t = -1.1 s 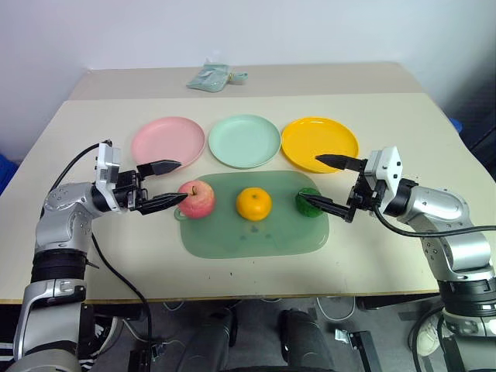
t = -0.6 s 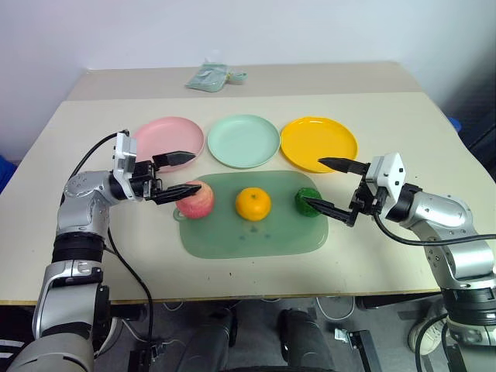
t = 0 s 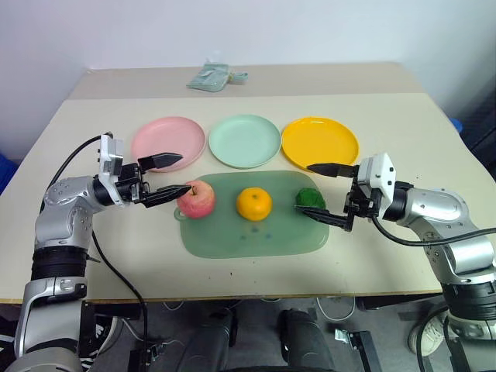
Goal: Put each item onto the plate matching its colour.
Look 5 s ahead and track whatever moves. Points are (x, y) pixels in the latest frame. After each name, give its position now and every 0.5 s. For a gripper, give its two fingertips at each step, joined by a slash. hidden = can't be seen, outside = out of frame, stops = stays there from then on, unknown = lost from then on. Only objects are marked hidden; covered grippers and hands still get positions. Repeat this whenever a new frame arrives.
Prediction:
red apple: (196, 199) (197, 199) (198, 192) (185, 161) (163, 139) (162, 139) (163, 139) (160, 139) stops
orange: (253, 204) (255, 204) (255, 204) (255, 204) (255, 204) (255, 204) (254, 204) (251, 204) (250, 204) (251, 201) (265, 184)
left gripper: (183, 157)/(191, 186) (188, 170)/(197, 201) (198, 172)/(208, 200) (182, 144)/(198, 163) (159, 123)/(176, 133) (166, 112)/(187, 123) (187, 102)/(209, 120) (213, 138)/(221, 165) (208, 161)/(212, 191) (205, 175)/(207, 208) (206, 174)/(210, 206)
right gripper: (307, 167)/(294, 206) (302, 170)/(292, 209) (302, 170)/(292, 209) (301, 166)/(290, 206) (296, 150)/(280, 188) (296, 147)/(278, 185) (295, 148)/(279, 186) (284, 156)/(270, 194) (264, 173)/(251, 206) (255, 180)/(242, 207) (267, 169)/(255, 190)

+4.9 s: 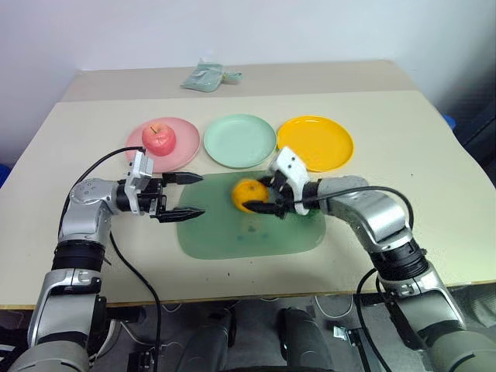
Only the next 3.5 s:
orange: (250, 195) (325, 136) (324, 143) (322, 144) hidden (315, 144) stops
bumpy green lime: hidden (304, 201) (307, 201) (313, 203) (283, 151) (240, 129) (229, 139) (218, 150)
left gripper: (204, 178)/(205, 211) (217, 159)/(228, 189) (214, 164)/(220, 195) (213, 166)/(217, 199) (206, 159)/(216, 189) (192, 148)/(213, 170) (196, 149)/(211, 177) (201, 150)/(209, 183)
right gripper: (253, 181)/(242, 204) (324, 122)/(306, 135) (319, 116)/(296, 139) (308, 191)/(297, 216) (279, 139)/(262, 162) (239, 119)/(218, 136) (267, 152)/(252, 180) (295, 184)/(286, 225)

